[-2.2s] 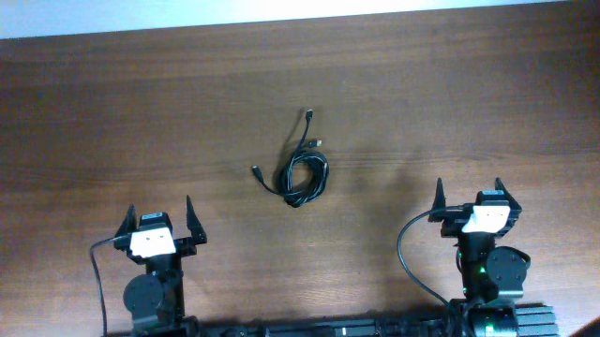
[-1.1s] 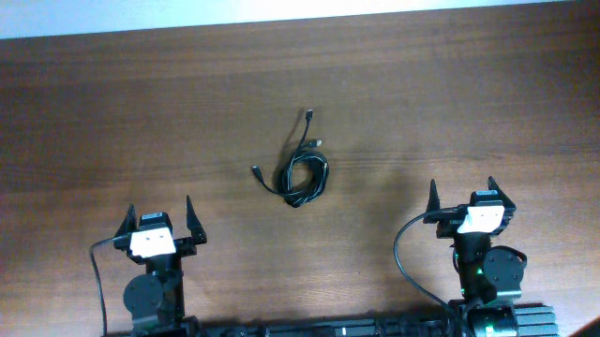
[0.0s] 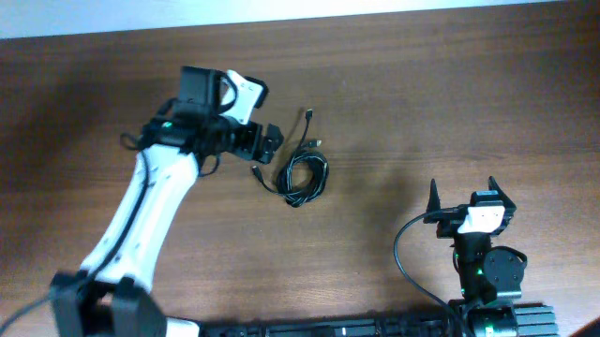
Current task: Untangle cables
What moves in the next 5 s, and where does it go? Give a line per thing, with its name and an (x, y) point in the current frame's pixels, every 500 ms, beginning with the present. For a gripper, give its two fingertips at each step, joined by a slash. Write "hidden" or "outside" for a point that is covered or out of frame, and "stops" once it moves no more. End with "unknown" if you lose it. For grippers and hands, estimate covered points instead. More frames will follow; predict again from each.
black cable: (303, 170) (308, 171) (304, 170) (299, 168) (298, 162) (295, 150) (293, 139) (301, 133) (310, 132) (314, 144) (316, 149)
black cable: (305, 174) (310, 175) (306, 172) (301, 170) (300, 163) (297, 152) (295, 140) (303, 134) (312, 133) (315, 144) (317, 149)
black cable: (298, 178) (303, 178) (300, 176) (296, 174) (295, 167) (293, 155) (290, 143) (298, 137) (306, 136) (309, 148) (312, 154)
robot's left gripper: (240, 123)/(280, 139) (302, 162)/(315, 171) (287, 158)/(287, 158) (264, 166)/(296, 163) (287, 177)/(288, 177) (268, 157)/(268, 157) (276, 145)/(276, 144) (296, 142)/(297, 142) (301, 140)/(301, 139) (273, 108)/(288, 109) (294, 113)/(308, 127)
robot's right gripper: (435, 180)/(487, 178) (435, 181)/(487, 178) (435, 180)/(487, 178) (435, 180)/(487, 178) (435, 180)/(487, 178) (410, 186)/(441, 183) (413, 180)/(449, 189) (345, 153)/(368, 156) (329, 139)/(331, 139) (336, 155)/(336, 155) (334, 158)/(334, 158)

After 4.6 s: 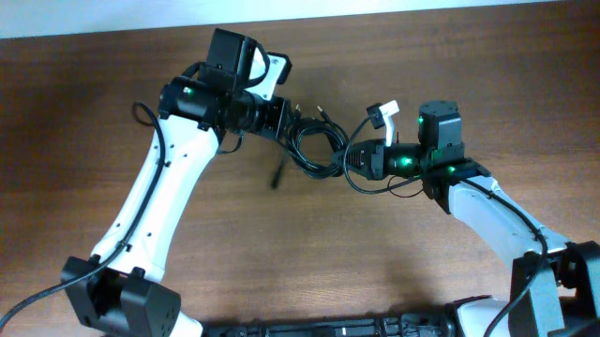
black cable: (315, 146) (316, 150) (320, 154) (307, 139) (294, 123) (288, 117) (293, 122) (288, 117) (312, 122) (331, 130) (334, 137)
black cable: (316, 146) (317, 150) (321, 154) (310, 134) (299, 115) (293, 105) (295, 111) (287, 106) (311, 110) (330, 120) (334, 127)
black cable: (309, 151) (312, 154) (316, 158) (302, 142) (288, 125) (282, 116) (288, 118) (282, 110) (307, 115) (326, 128) (331, 137)
robot's left gripper: (274, 114)/(291, 118) (296, 113)/(308, 129) (309, 147)/(317, 158) (316, 160)/(322, 166) (276, 113)/(276, 113) (266, 117)/(267, 116) (291, 125)/(292, 124) (306, 129)/(306, 128) (285, 116)/(286, 116) (317, 148)/(317, 148) (265, 117)/(265, 117)
robot's right gripper: (334, 157)/(335, 157) (333, 159)/(333, 159) (335, 157)/(335, 157) (350, 135)/(350, 135) (344, 138)/(353, 138) (294, 144)/(312, 153) (283, 136)/(300, 146) (285, 144)/(286, 144) (308, 137)/(308, 137) (322, 126)/(322, 127) (350, 111)/(369, 112)

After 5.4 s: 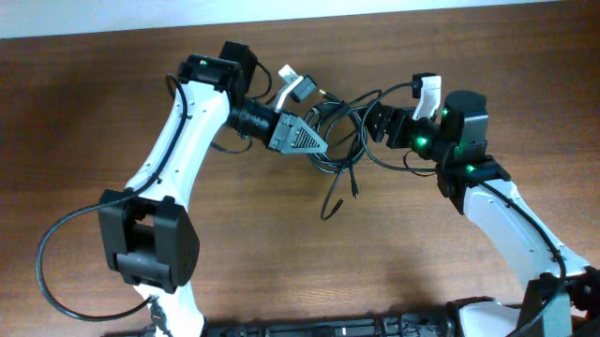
black cable: (337, 143) (342, 148) (346, 152) (351, 156) (364, 160) (378, 163) (391, 170) (403, 184) (337, 150) (304, 139) (294, 158)
black cable: (339, 132) (345, 132) (351, 131) (356, 131) (373, 136) (389, 142) (396, 150) (389, 164) (329, 135) (301, 128) (299, 137)
black cable: (336, 142) (336, 148) (336, 154) (336, 160) (349, 163) (363, 166) (366, 172) (352, 183) (289, 139) (267, 126) (265, 138)
robot's left gripper: (326, 145)/(326, 146) (322, 158)/(323, 159) (301, 142)/(302, 143) (328, 164)/(328, 164) (238, 132)/(255, 127) (222, 124)/(264, 114) (322, 166)/(343, 156) (327, 186)/(327, 186) (251, 91)/(251, 91) (229, 109)/(229, 109) (226, 110)/(231, 108)
robot's right gripper: (363, 109)/(385, 110) (449, 103)/(478, 120) (384, 136)/(401, 152) (358, 129)/(360, 136) (387, 129)/(387, 129) (357, 151)/(389, 154) (409, 112)/(445, 126) (400, 137)/(434, 154) (321, 154)/(327, 142) (293, 173)/(314, 183) (296, 144)/(311, 184)

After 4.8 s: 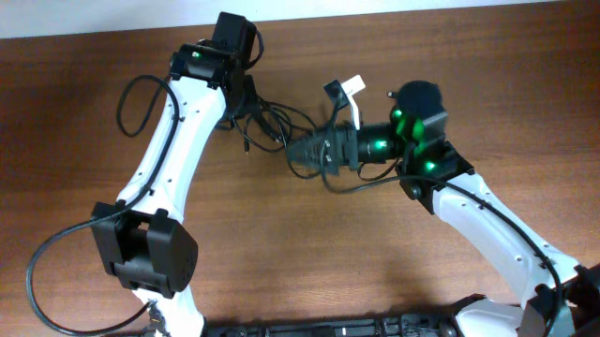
black cable: (295, 140) (292, 185) (292, 185) (297, 185) (339, 171) (429, 128) (386, 137) (395, 146) (438, 126) (503, 85) (548, 59)
black cable: (295, 128) (305, 150) (311, 148) (312, 149) (316, 151) (322, 148) (316, 150) stops
black cable: (265, 124) (264, 157) (264, 157) (263, 159) (251, 165) (223, 172) (216, 173) stops
robot's left gripper: (230, 109)/(230, 109) (219, 112)/(239, 106) (190, 133)/(232, 110) (245, 150)/(276, 140) (239, 147)/(239, 147) (165, 160)/(165, 160) (166, 161)/(166, 161) (166, 160)/(168, 159) (166, 160)/(168, 159) (164, 162)/(171, 158) (168, 162)/(175, 157)
robot's right gripper: (289, 153)/(294, 147) (295, 133)/(302, 182) (292, 157)/(315, 166) (297, 165)/(297, 165) (385, 140)/(385, 140) (572, 85)/(573, 85) (415, 129)/(419, 131) (389, 137)/(402, 149) (381, 148)/(412, 155) (411, 137)/(411, 137) (543, 34)/(543, 34)

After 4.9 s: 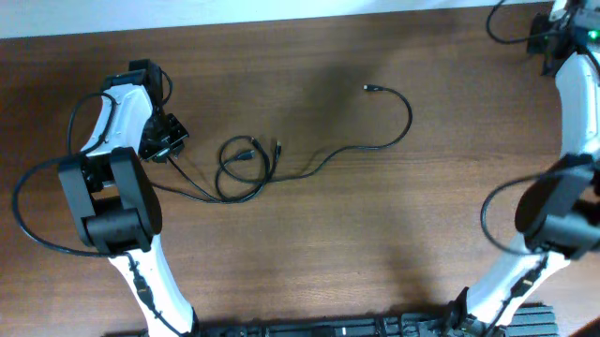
black cable: (553, 58) (534, 61) stops
black cable: (316, 150) (316, 150) (319, 150) (332, 153) (340, 161) (350, 174) (370, 192) (400, 194) (412, 196) (458, 188) (534, 175)
black cable: (216, 173) (216, 173) (216, 173) (216, 170) (210, 167) (205, 164) (206, 166) (212, 167) stops
robot's left gripper: (167, 162)/(174, 157) (175, 161)/(186, 154) (181, 160)/(199, 150) (202, 152)/(202, 152) (167, 150)/(167, 150) (155, 156)/(185, 141) stops
robot's right gripper: (554, 29)/(554, 29) (514, 44)/(558, 37) (307, 153)/(346, 167) (349, 136)/(349, 136) (520, 129)/(520, 129) (381, 146)/(416, 157) (260, 177)/(275, 179) (410, 171)/(412, 171) (435, 193)/(479, 210) (419, 196)/(420, 197) (505, 165)/(505, 166)

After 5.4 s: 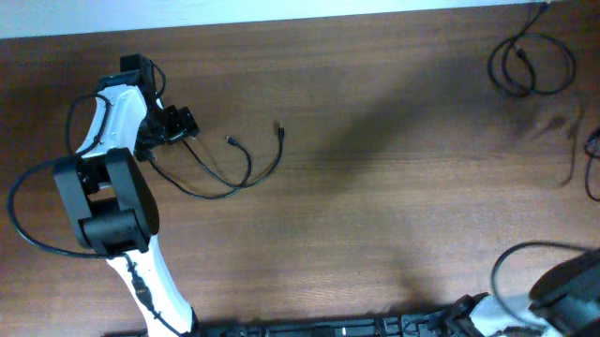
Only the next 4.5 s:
black cable: (595, 164) (589, 179) stops
black cable: (214, 168) (214, 168) (214, 168) (214, 168) (213, 165) (286, 123) (404, 84) (436, 85) stops
robot's left gripper: (156, 156)/(193, 137) (161, 156)/(197, 136) (145, 154)/(181, 131) (51, 170)/(95, 130) (45, 186)/(90, 141) (48, 192)/(92, 147) stops
robot's right gripper: outside outside (451, 69)/(491, 82) (229, 205)/(243, 169) (208, 206)/(214, 174) (264, 159)/(265, 159) (413, 79)/(413, 79) (438, 104)/(487, 98) (465, 243)/(530, 236) (446, 181)/(506, 169)

